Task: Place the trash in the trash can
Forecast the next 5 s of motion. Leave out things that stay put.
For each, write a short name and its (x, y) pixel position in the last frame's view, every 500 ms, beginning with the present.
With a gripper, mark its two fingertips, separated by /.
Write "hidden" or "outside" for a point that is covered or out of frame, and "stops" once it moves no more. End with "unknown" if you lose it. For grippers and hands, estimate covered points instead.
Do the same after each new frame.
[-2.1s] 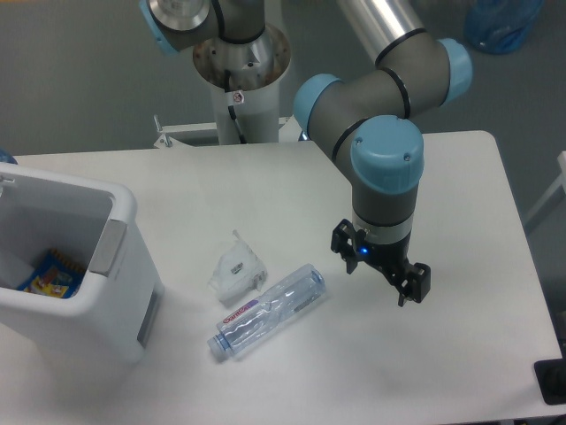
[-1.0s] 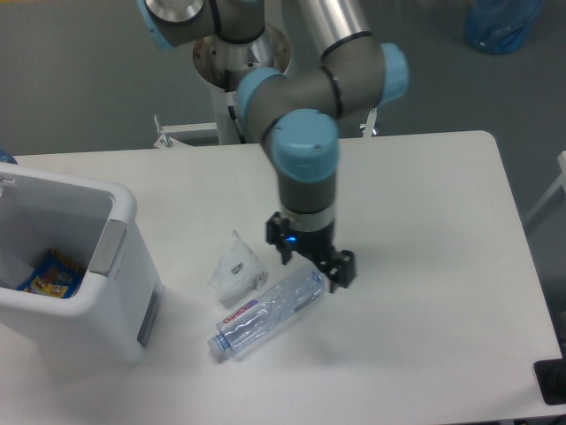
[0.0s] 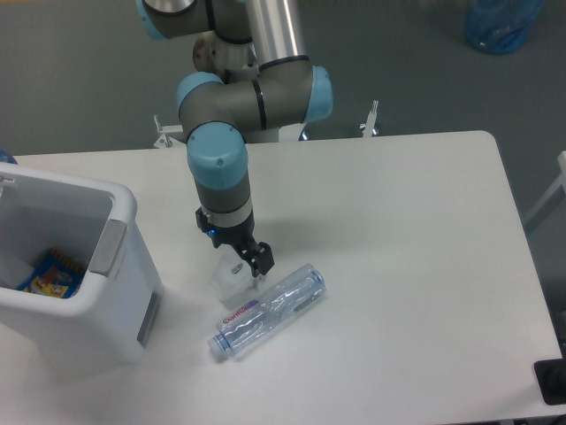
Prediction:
crumpled white plastic wrapper: (237, 270) (237, 270) (233, 277) (230, 270) (227, 260) (178, 235) (106, 227) (74, 242) (77, 264) stops
gripper: (257, 272)/(221, 246) (252, 272)/(227, 255) (242, 269)/(242, 269) (250, 263)/(250, 263) (262, 251)/(262, 251) (221, 229)/(221, 229) (166, 210)/(166, 210) (69, 234)/(53, 224) (87, 250)/(19, 204) (179, 301)/(113, 266) (260, 323)/(198, 301)

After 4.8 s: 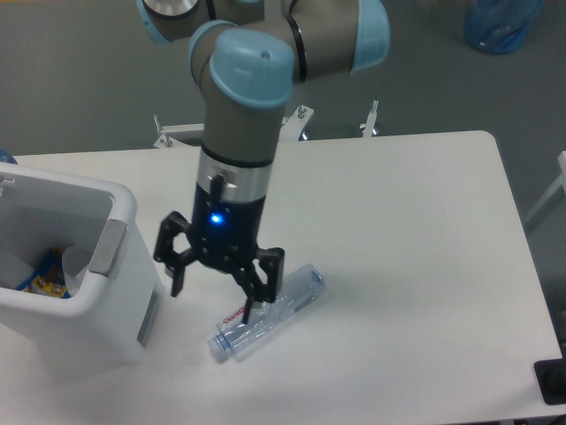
clear plastic water bottle: (269, 312) (269, 312) (269, 312) (269, 312) (269, 312) (269, 312) (271, 313) (271, 319) (262, 326) (205, 312) (99, 259)
gripper: (251, 314)/(187, 292) (273, 346)/(215, 324) (277, 348)/(229, 322) (261, 346)/(219, 317) (254, 344)/(215, 315) (253, 349)/(215, 320) (250, 352)/(225, 333) (247, 352)/(231, 340) (252, 361)/(232, 350) (201, 328)/(176, 314) (97, 265)/(69, 241)

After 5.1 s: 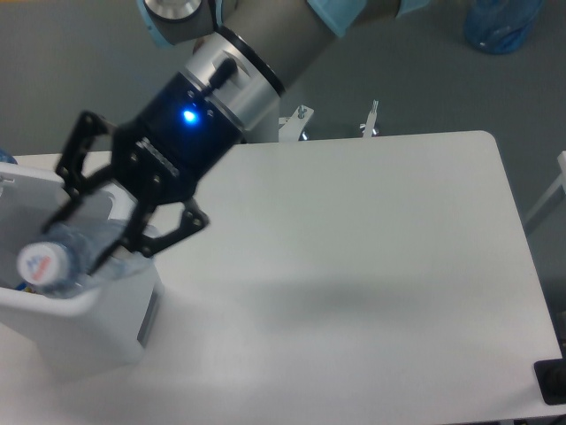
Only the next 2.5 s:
clear plastic water bottle: (87, 253) (21, 224) (35, 265) (62, 274) stops
gripper: (84, 256)/(55, 230) outside outside (49, 255)/outside (268, 335)/(207, 297) (383, 341)/(325, 320)

